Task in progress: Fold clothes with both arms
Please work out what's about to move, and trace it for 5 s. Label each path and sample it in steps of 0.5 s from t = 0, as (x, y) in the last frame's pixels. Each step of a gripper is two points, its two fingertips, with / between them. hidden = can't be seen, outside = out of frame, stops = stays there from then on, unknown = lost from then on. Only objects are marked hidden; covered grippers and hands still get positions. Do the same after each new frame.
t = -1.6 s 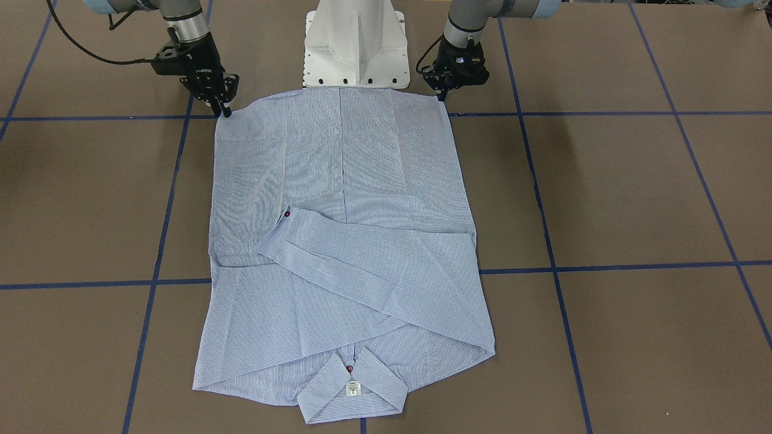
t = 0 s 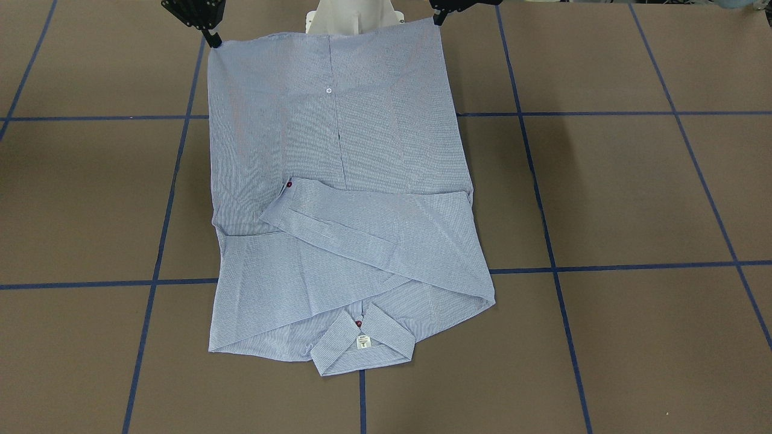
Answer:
light blue striped shirt: (345, 205) (347, 208) (348, 211) (350, 214) (353, 248) (353, 257) stops
robot's left gripper: (437, 23)/(436, 23) (441, 4)/(441, 4) (444, 50)/(444, 50) (467, 122)/(467, 122) (482, 182)/(482, 182) (483, 231)/(482, 231) (489, 261)/(488, 261) (491, 267)/(491, 268) (505, 269)/(485, 269) (527, 246)/(482, 240) (508, 200)/(468, 192)
robot's right gripper: (217, 47)/(217, 47) (206, 35)/(206, 35) (222, 82)/(221, 82) (226, 153)/(225, 153) (212, 232)/(211, 232) (223, 287)/(223, 287) (220, 312)/(219, 312) (215, 318)/(215, 318) (222, 321)/(198, 317) (203, 324)/(149, 321) (162, 324)/(105, 327)

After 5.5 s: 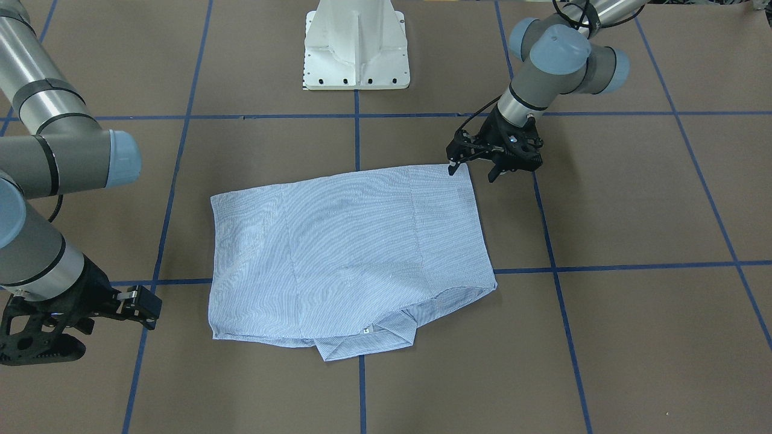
light blue striped shirt: (352, 257) (352, 257) (352, 257) (353, 257) (353, 258) (366, 259) (390, 272) (419, 292) (438, 305) stops
robot's left gripper: (487, 180)/(451, 173) (479, 176)/(445, 170) (465, 173)/(444, 169) (459, 169)/(444, 166) (459, 168)/(458, 168) (484, 186)/(484, 186) (531, 253)/(531, 253) (573, 360)/(572, 360) (592, 382)/(566, 381) (623, 343)/(574, 337) (624, 325)/(576, 317)
robot's right gripper: (152, 324)/(94, 328) (151, 324)/(93, 328) (152, 323)/(94, 328) (152, 323)/(95, 328) (155, 322)/(97, 327) (157, 322)/(100, 326) (160, 321)/(102, 326) (162, 321)/(104, 326) (189, 316)/(134, 318) (279, 281)/(230, 272) (319, 248)/(277, 232)

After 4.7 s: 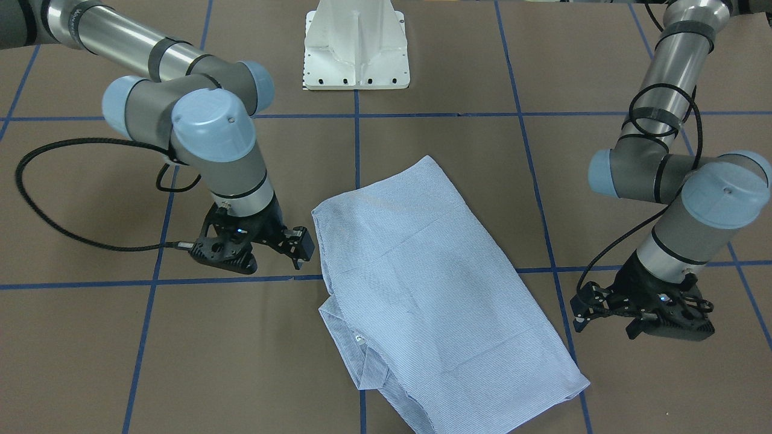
light blue striped shirt: (438, 305) (438, 305) (438, 305) (438, 305) (438, 305) (438, 305) (437, 305) (437, 304) (436, 303) (425, 293) (413, 282)
robot's left gripper: (625, 335)/(576, 328) (623, 322)/(575, 313) (618, 318)/(570, 310) (612, 315)/(565, 308) (612, 315)/(566, 308) (611, 314)/(564, 307) (611, 314)/(564, 307) (611, 314)/(565, 307) (610, 314)/(564, 306) (595, 303)/(550, 295) (512, 207)/(475, 198)
robot's right gripper: (298, 265)/(251, 254) (323, 243)/(283, 226) (332, 232)/(300, 213) (334, 223)/(308, 207) (333, 223)/(311, 210) (331, 224)/(310, 212) (331, 224)/(310, 213) (332, 222)/(317, 214) (326, 218)/(325, 217) (319, 193)/(318, 193) (323, 160)/(322, 159)

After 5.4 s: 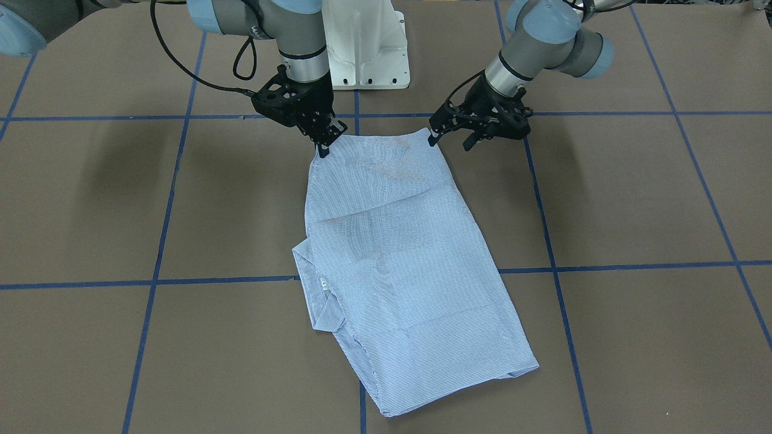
light blue striped shirt: (405, 275) (405, 274) (404, 273) (403, 273) (385, 233) (366, 189) (359, 185) (361, 204) (363, 223) (363, 231) (362, 237)
robot's left gripper: (464, 150)/(431, 145) (448, 137)/(418, 136) (436, 140)/(412, 139) (423, 139)/(416, 139) (415, 127)/(415, 126) (412, 80)/(411, 80) (408, 55)/(407, 55) (414, 115)/(413, 115) (429, 182)/(429, 182) (435, 240)/(434, 240) (448, 265)/(440, 266)
robot's right gripper: (324, 156)/(323, 155) (324, 155)/(323, 155) (323, 154)/(322, 154) (321, 154)/(320, 154) (313, 143)/(312, 142) (299, 75)/(298, 75) (286, 80)/(285, 80) (280, 139)/(279, 138) (295, 205)/(294, 205) (313, 259)/(312, 259) (312, 273)/(306, 271)

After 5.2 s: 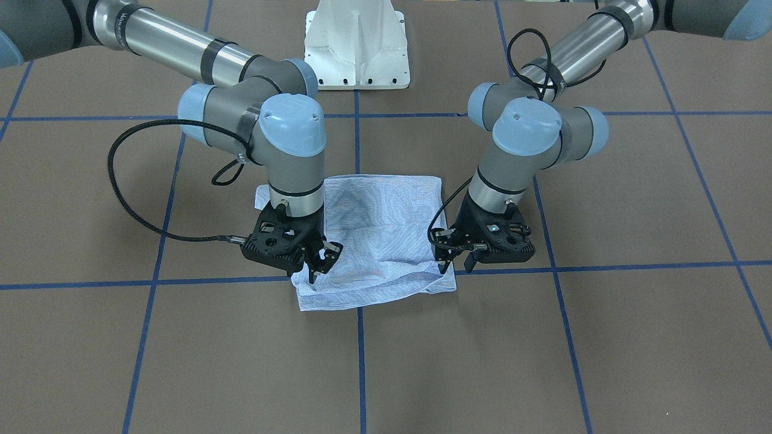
robot's left gripper: (465, 270)/(444, 270) (541, 254)/(493, 245) (687, 244)/(629, 227) outside outside outside stops
robot's right gripper: (310, 280)/(291, 275) (245, 294)/(190, 288) (35, 289)/outside outside outside outside outside stops

